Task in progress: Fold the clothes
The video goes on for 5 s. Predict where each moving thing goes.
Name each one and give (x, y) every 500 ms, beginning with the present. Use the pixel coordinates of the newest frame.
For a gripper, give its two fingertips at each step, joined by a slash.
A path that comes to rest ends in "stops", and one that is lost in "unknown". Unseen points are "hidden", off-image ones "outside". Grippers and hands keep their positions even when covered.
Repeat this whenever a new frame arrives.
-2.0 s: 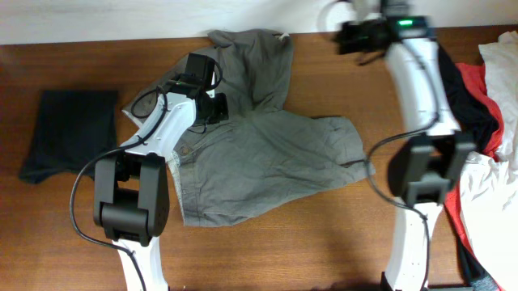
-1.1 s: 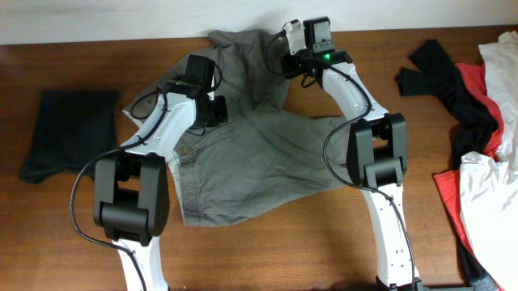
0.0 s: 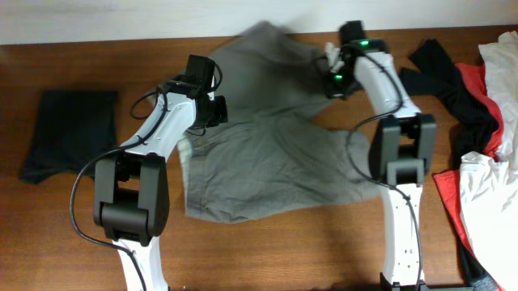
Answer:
grey shorts: (262, 129) (282, 134) stops
robot's left gripper: (216, 118)/(216, 118) (225, 111)/(225, 111) (232, 101)/(232, 101) (236, 108)/(236, 108) (236, 108)/(236, 108) (236, 108)/(236, 108) (228, 113)/(228, 113) (212, 109)/(215, 109) (216, 133)/(219, 133) (217, 156)/(221, 156) (216, 165)/(220, 164)
robot's right gripper: (340, 98)/(340, 98) (357, 118)/(357, 118) (368, 81)/(368, 81) (366, 72)/(366, 72) (373, 105)/(373, 105) (387, 116)/(387, 116) (389, 112)/(390, 112) (385, 118)/(410, 125) (368, 146)/(387, 151) (360, 165)/(375, 169) (355, 158)/(372, 165)

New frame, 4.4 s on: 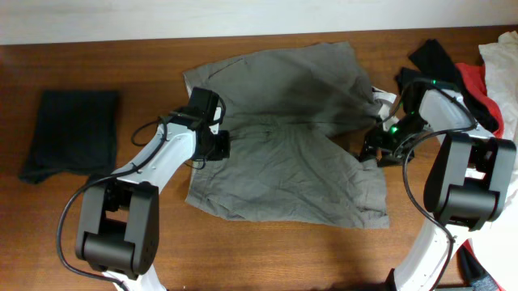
robot's left gripper: (217, 153)/(221, 153) (216, 163)/(220, 163) stops
robot's right gripper: (360, 161)/(378, 166) (355, 161)/(372, 168) (364, 152)/(382, 159) (371, 147)/(388, 155) (359, 144)/(374, 151) (358, 155)/(361, 157) (366, 152)/(366, 152) (401, 139)/(401, 139) (408, 136)/(418, 146) (380, 122)/(406, 136) (376, 141)/(397, 156)

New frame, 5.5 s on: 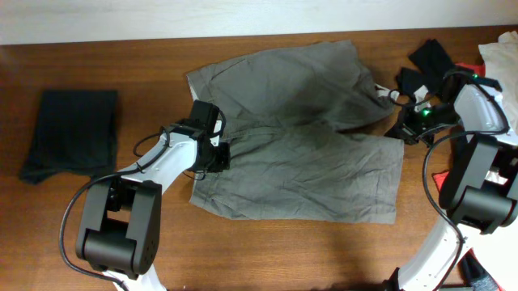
robot's left gripper: (218, 165)/(222, 165) (218, 165)/(222, 165) (218, 165)/(222, 164) (218, 165)/(222, 165) (220, 165)/(223, 164) (220, 166)/(222, 166) (196, 132)/(202, 132) (186, 170)/(196, 169) (194, 168)/(206, 167) (200, 175)/(211, 174) (200, 174)/(211, 173)
robot's right gripper: (386, 137)/(386, 137) (403, 138)/(412, 142) (383, 118)/(383, 119) (369, 149)/(370, 149) (379, 135)/(387, 138) (396, 118)/(410, 123) (411, 121)/(428, 128) (400, 173)/(422, 183) (381, 202)/(410, 227) (374, 219)/(396, 247) (372, 216)/(389, 243)

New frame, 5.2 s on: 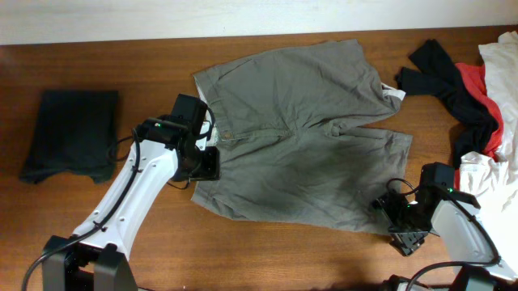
grey shorts: (299, 136) (299, 136) (299, 136) (299, 136) (299, 136) (299, 136) (299, 136) (299, 136) (299, 138) (294, 150) (288, 148)
robot's left gripper: (194, 174)/(218, 173) (191, 174)/(220, 172) (195, 178)/(223, 177) (202, 187)/(230, 186) (194, 205)/(220, 197) (194, 213)/(218, 199) (196, 204)/(208, 195) (196, 211)/(205, 205) (199, 209)/(199, 209) (188, 227)/(188, 227) (184, 230)/(184, 230)
robot's right gripper: (370, 211)/(390, 243) (372, 217)/(385, 238) (378, 224)/(379, 226) (378, 225)/(379, 226) (378, 224)/(378, 225) (378, 223)/(378, 224) (377, 222)/(378, 223) (378, 222)/(379, 223) (386, 226)/(387, 227) (390, 231)/(391, 232) (409, 201)/(410, 202)

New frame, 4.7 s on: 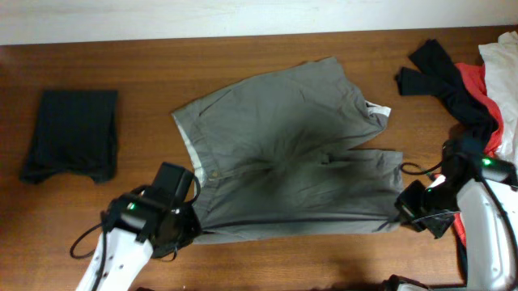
grey shorts: (290, 158) (287, 139) (287, 127) (285, 117) (279, 118) (278, 118) (278, 117) (277, 115) (287, 124) (298, 149) (298, 149)
robot's left gripper: (185, 237)/(185, 237) (183, 204)/(183, 204) (180, 161)/(180, 161) (177, 136)/(177, 136) (178, 130)/(178, 130) (165, 119)/(192, 105) (196, 102)/(196, 102) (223, 117)/(223, 117) (222, 124)/(222, 124) (220, 114)/(220, 114) (250, 104)/(250, 104)
robot's right gripper: (399, 221)/(400, 222) (416, 172)/(417, 173) (392, 98)/(394, 99) (376, 62)/(378, 62) (351, 66)/(352, 66) (310, 51)/(340, 55) (343, 72)/(343, 72) (350, 117)/(350, 117) (364, 152)/(364, 152) (364, 192)/(364, 192) (362, 151)/(362, 151)

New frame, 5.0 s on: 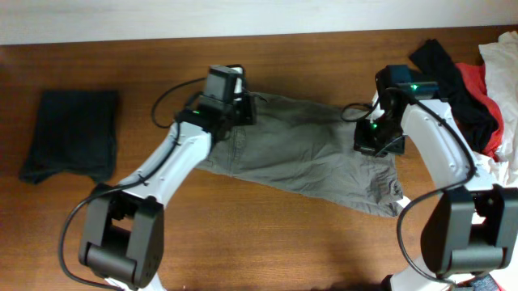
robot's left gripper: (250, 104)/(250, 104) (269, 105)/(269, 105) (265, 107)/(265, 107) (259, 101)/(259, 101) (246, 101)/(246, 101) (253, 133)/(254, 133) (253, 153)/(253, 153) (253, 154)/(253, 154) (219, 115)/(235, 116) (207, 136)/(229, 136) (203, 143)/(224, 142)
robot's right gripper: (362, 151)/(362, 151) (346, 129)/(346, 129) (341, 109)/(341, 109) (356, 109)/(358, 110) (366, 139)/(368, 140) (343, 181)/(343, 181) (343, 197)/(343, 197) (359, 187)/(359, 187) (364, 182)/(366, 182) stops

